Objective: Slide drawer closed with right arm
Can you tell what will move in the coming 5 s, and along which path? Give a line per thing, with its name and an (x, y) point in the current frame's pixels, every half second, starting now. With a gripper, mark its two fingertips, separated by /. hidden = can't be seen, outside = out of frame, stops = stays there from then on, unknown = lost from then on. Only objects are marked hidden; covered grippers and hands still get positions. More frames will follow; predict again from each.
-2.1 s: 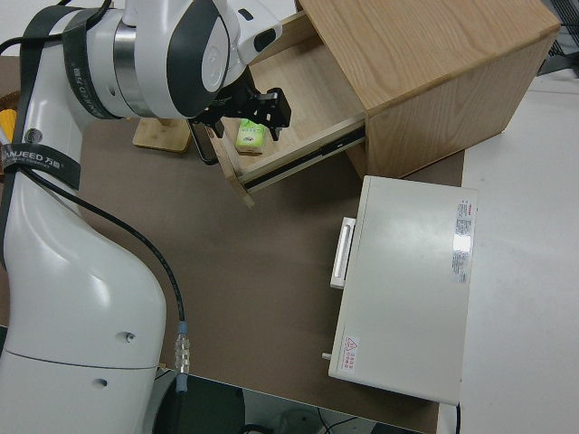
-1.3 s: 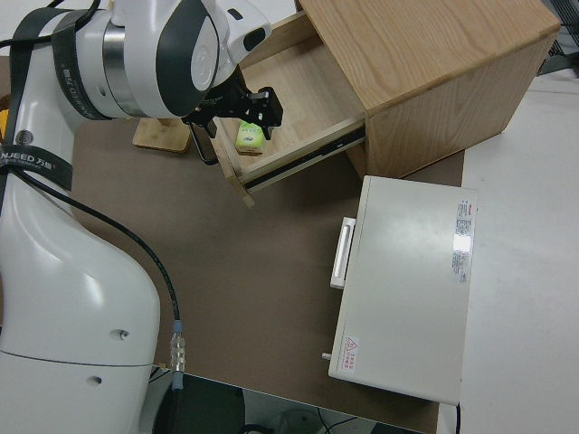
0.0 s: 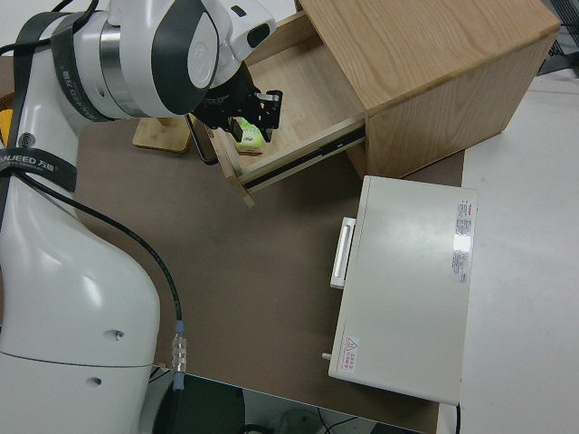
wooden drawer with black handle: (273, 107) (273, 107) (273, 107) (273, 107) (273, 107) (273, 107) (273, 107) (273, 107) (273, 107) (284, 102) (298, 95)
green tissue pack: (252, 133) (252, 133) (252, 133) (252, 133) (252, 133) (252, 133) (252, 133) (252, 133) (252, 133) (263, 127) (279, 120)
black robot gripper: (239, 141)/(269, 141) (227, 140)/(241, 140) (202, 141)/(206, 140) (166, 145)/(170, 144) (149, 151)/(154, 148) (133, 157)/(139, 153) (139, 160)/(145, 155) (163, 159)/(169, 154) (188, 158)/(193, 153) (205, 150)/(210, 146) (219, 141)/(225, 136)

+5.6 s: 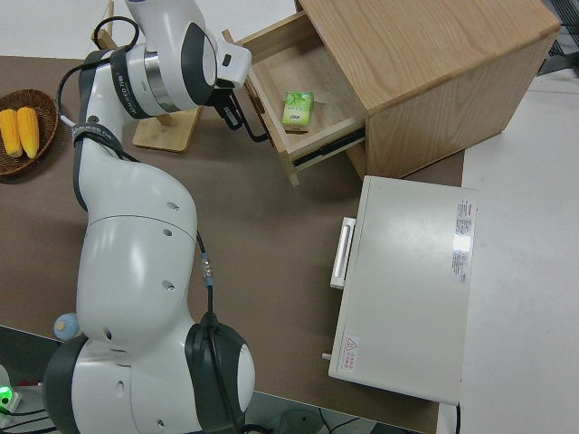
wooden drawer with black handle: (316, 87) (341, 75) (366, 62) (375, 59) (382, 55) stops
green tissue pack: (298, 111) (325, 99) (352, 86) hidden hidden hidden hidden hidden hidden hidden hidden
black robot gripper: (236, 129)/(242, 125) (269, 126)/(275, 122) (302, 123)/(308, 118) (311, 122)/(318, 117) (318, 120)/(326, 115) (312, 117)/(319, 112) (258, 117)/(266, 108) (234, 130)/(241, 124) (224, 145)/(231, 145) (222, 141)/(248, 144) (221, 138)/(264, 142)

